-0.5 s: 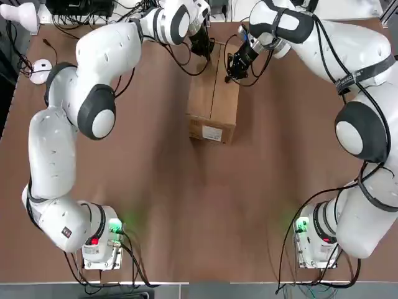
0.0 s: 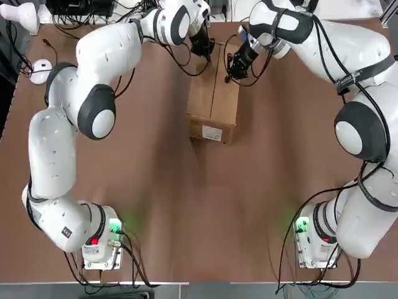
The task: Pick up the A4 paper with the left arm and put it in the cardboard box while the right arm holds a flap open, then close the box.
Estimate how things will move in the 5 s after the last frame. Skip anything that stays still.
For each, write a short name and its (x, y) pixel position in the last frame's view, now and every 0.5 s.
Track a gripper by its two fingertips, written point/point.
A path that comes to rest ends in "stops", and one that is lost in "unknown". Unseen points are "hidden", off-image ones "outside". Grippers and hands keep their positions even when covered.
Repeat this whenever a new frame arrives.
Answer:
left gripper: (208, 61)/(210, 60) (208, 61)/(210, 60) (208, 61)/(210, 59) (206, 58)/(209, 57) (202, 53)/(204, 52) (198, 47)/(200, 46) (184, 38)/(186, 37) (166, 29)/(169, 27) outside outside outside
right gripper: (225, 80)/(227, 82) (225, 80)/(227, 82) (225, 80)/(227, 82) (225, 79)/(227, 82) (224, 76)/(228, 80) (224, 73)/(229, 79) (226, 65)/(235, 74) (240, 46)/(253, 59) (266, 25)/(285, 39) (297, 7)/(319, 18) outside

